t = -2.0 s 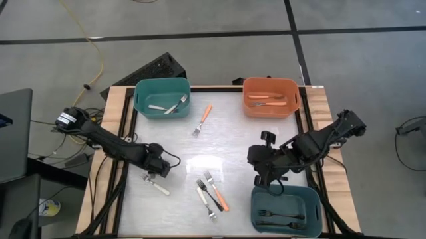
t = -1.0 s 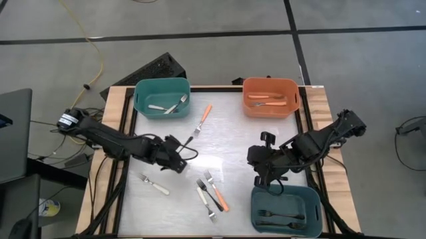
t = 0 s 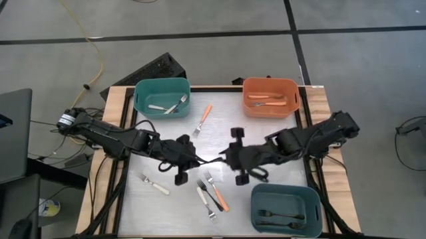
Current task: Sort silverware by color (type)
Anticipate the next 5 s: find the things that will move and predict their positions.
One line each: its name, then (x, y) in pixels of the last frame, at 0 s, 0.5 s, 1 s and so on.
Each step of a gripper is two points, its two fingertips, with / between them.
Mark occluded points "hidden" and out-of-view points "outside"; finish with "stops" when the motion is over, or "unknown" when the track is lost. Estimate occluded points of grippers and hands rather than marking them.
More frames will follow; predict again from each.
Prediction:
black fork: (206, 163) (206, 165) (205, 166) (205, 165) (206, 166) (244, 177) (285, 200) (280, 203) stops
robot's left gripper: (200, 165)/(200, 165) (201, 166)/(201, 166) (203, 166)/(203, 166) (202, 166)/(202, 166) (203, 164)/(203, 166) (193, 143)/(194, 150) (194, 140)/(194, 147) (195, 139)/(195, 146) (201, 152)/(200, 159) (217, 176)/(213, 181) (223, 181)/(218, 186)
robot's right gripper: (221, 161)/(220, 155) (222, 166)/(218, 155) (222, 165)/(218, 156) (220, 162)/(217, 156) (219, 161)/(219, 161) (266, 180)/(266, 179) (298, 200)/(298, 200) (291, 202)/(294, 200) (295, 202)/(300, 197) (284, 190)/(288, 184) (278, 184)/(282, 179)

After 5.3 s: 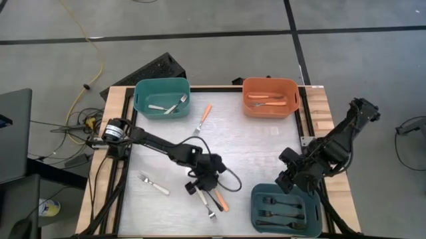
orange-handled fork: (216, 191) (216, 191) (219, 192) (220, 192) (222, 192) (221, 180) (217, 157) (216, 138) (217, 137) stops
robot's left gripper: (217, 187)/(212, 191) (220, 182)/(216, 187) (220, 183)/(217, 188) (218, 185)/(215, 190) (215, 187)/(215, 188) (222, 178)/(222, 178) (209, 153)/(209, 153) (212, 142)/(212, 142) stops
robot's right gripper: (276, 182)/(281, 177) (276, 181)/(278, 173) (279, 184)/(280, 174) (270, 175)/(273, 167) (266, 177)/(270, 170) (266, 176)/(269, 169) (256, 157)/(261, 151) (237, 141)/(243, 136) (230, 133)/(237, 129) (223, 133)/(230, 128) (226, 129)/(229, 127)

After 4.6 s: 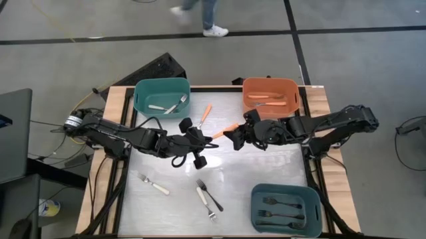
orange-handled fork: (219, 135) (220, 135) (240, 118) (267, 96) (268, 106) (268, 118) (267, 140) (266, 157) (266, 157) (265, 157) (261, 153)
robot's left gripper: (212, 139)/(212, 139) (212, 139)/(212, 140) (199, 129)/(202, 137) (186, 129)/(190, 137) (186, 132)/(190, 140) (186, 133)/(190, 141) (186, 133)/(190, 141) (186, 133)/(190, 141) (186, 131)/(189, 140) (188, 137)/(189, 146) (188, 137)/(189, 146)
robot's right gripper: (224, 133)/(230, 128) (226, 129)/(228, 127) (243, 116)/(245, 115) (280, 85)/(282, 85) (277, 88)/(280, 88) (273, 94)/(284, 95) (273, 119)/(280, 117) (271, 143)/(283, 142) (260, 157)/(273, 157) (260, 157)/(270, 158) (259, 155)/(261, 155)

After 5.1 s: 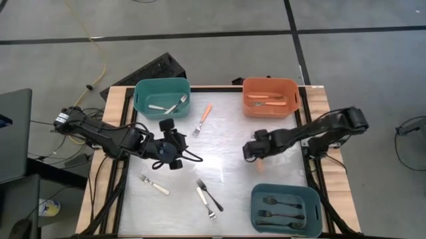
orange-handled fork: (260, 152) (269, 110) (270, 99) (269, 104) (268, 108) stops
white-handled fork: (154, 184) (154, 184) (154, 184) (154, 184) (154, 184) (154, 184) (154, 184) (154, 184) (154, 184) hidden (172, 136)
robot's left gripper: (188, 136)/(189, 145) (194, 128)/(198, 137) (197, 121)/(202, 129) (197, 123)/(202, 130) (188, 140)/(191, 148) (161, 170)/(158, 178) (156, 183)/(152, 190) (153, 180)/(149, 187) (152, 179)/(151, 181) (164, 175)/(164, 175) (177, 126)/(177, 126)
robot's right gripper: (257, 152)/(259, 152) (263, 111)/(264, 110) (268, 95)/(268, 93) (271, 101)/(271, 95) (270, 101)/(273, 94) (252, 129)/(254, 122) (249, 136)/(251, 129) (249, 132)/(252, 125) stops

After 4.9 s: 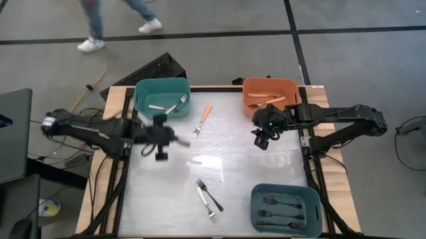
white-handled fork: (172, 138) (169, 126) (166, 115) (164, 108) stops
robot's left gripper: (177, 139)/(177, 139) (163, 98)/(163, 98) (161, 96)/(161, 98) (166, 97)/(169, 102) (186, 140)/(186, 144) (194, 163)/(191, 170) (208, 191)/(204, 197) (211, 194)/(208, 200) (210, 191)/(207, 197) (209, 193)/(208, 194) (212, 195)/(212, 195)
robot's right gripper: (251, 133)/(254, 126) (251, 135)/(254, 129) (251, 143)/(253, 136) (251, 145)/(253, 138) (241, 142)/(244, 136) (227, 157)/(229, 151) (249, 192)/(250, 184) (264, 201)/(264, 192) (258, 194)/(260, 186) (260, 197)/(262, 189) (268, 196)/(269, 188)

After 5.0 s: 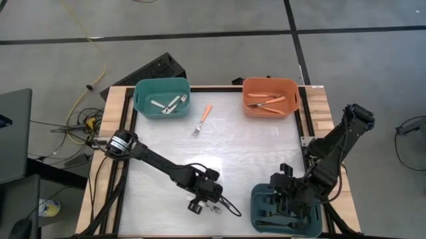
black fork: (213, 195) (208, 185) (214, 174) (219, 164) (238, 170) (266, 191) (287, 205) (285, 206) (286, 210) stops
robot's left gripper: (212, 195)/(212, 195) (204, 181)/(204, 181) (193, 155)/(193, 155) (211, 161)/(211, 161) (233, 172)/(233, 172) (269, 196)/(269, 196) (285, 209)/(285, 209) (282, 209)/(282, 210) (276, 205)/(275, 212) (227, 189)/(226, 195) (209, 212)/(206, 217)
robot's right gripper: (268, 196)/(269, 188) (262, 190)/(264, 182) (252, 186)/(255, 179) (255, 189)/(257, 181) (270, 206)/(271, 198) (294, 201)/(294, 193) (298, 190)/(299, 182) (300, 190)/(301, 183) (301, 191)/(302, 184) (298, 193)/(300, 188) (287, 187)/(290, 181)

